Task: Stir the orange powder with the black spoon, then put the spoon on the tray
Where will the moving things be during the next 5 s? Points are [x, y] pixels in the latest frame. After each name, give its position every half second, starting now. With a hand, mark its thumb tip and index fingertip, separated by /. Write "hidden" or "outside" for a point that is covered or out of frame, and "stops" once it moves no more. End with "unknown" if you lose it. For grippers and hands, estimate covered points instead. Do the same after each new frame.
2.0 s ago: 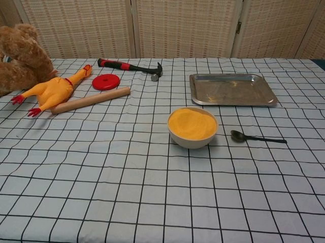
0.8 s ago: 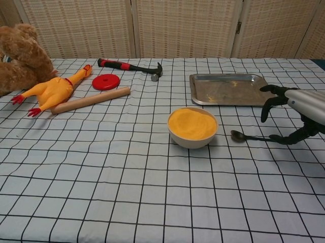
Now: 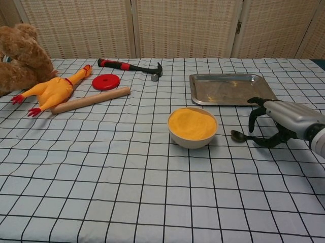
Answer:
black spoon: [255, 138] [255, 138] [255, 138] [257, 139] [260, 132] [241, 102] [210, 105] [201, 113] [206, 119] [207, 114] [203, 112]
five-fingered robot hand: [254, 140]/[251, 131] [252, 140]/[248, 134] [251, 140]/[247, 137] [252, 141]/[249, 138] [254, 134]/[251, 131] [235, 104]/[232, 101] [207, 107]/[204, 104] [198, 116]/[195, 113] [204, 122]/[201, 119] [205, 117]/[202, 114] [207, 111]/[202, 106]

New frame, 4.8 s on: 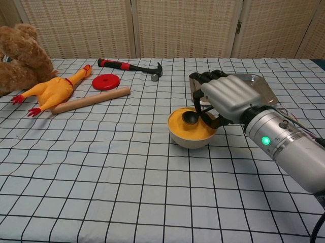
black spoon: [203, 111] [201, 114] [200, 115] [200, 115] [200, 115] [201, 115] [204, 116] [204, 116] [203, 115] [202, 111] [202, 104]
five-fingered robot hand: [202, 114]/[199, 111] [216, 106]/[208, 97] [229, 100]/[217, 87] [227, 102]/[219, 94] [222, 103]/[217, 99] [223, 103]/[220, 100] [226, 104]/[223, 101] [227, 105]/[218, 96] [226, 106]/[221, 101] [225, 103]/[223, 100] [226, 94]/[223, 91]

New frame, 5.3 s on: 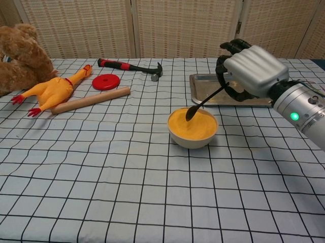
black spoon: [205, 102] [203, 104] [202, 110] [204, 110] [202, 101] [201, 107] [204, 113] [210, 111] [212, 116] [208, 117] [204, 114]
five-fingered robot hand: [226, 89]/[223, 85] [225, 91]/[222, 88] [224, 98]/[221, 94] [226, 94]/[223, 91] [225, 87]/[222, 84] [224, 94]/[221, 91] [227, 102]/[224, 99] [234, 98]/[230, 95] [235, 102]/[231, 99] [229, 104]/[226, 101] [224, 102]/[221, 99]

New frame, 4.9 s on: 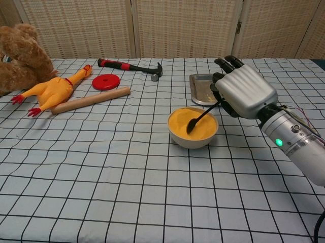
black spoon: [203, 115] [206, 108] [214, 118] [209, 118] [204, 116] [202, 106] [201, 102] [197, 112] [203, 117] [205, 107] [215, 99]
five-fingered robot hand: [223, 103]/[220, 100] [229, 98]/[225, 95] [236, 107]/[233, 104] [229, 106]/[226, 103] [223, 103]/[220, 100] [225, 96]/[222, 93] [223, 93]/[220, 90] [219, 105]/[216, 102] [225, 106]/[222, 103] [228, 95]/[225, 92] [238, 90]/[235, 87]

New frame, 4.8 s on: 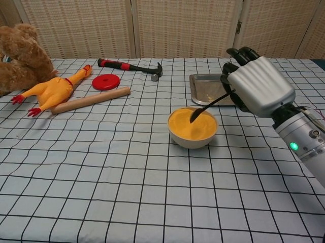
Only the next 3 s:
black spoon: [209, 105] [223, 89] [234, 88] [234, 88] [232, 93] [232, 95] [232, 95]
five-fingered robot hand: [233, 95]/[229, 92] [246, 84]/[243, 81] [257, 88]/[254, 85] [257, 90]/[254, 86] [257, 86]/[252, 69] [254, 83]/[246, 49] outside

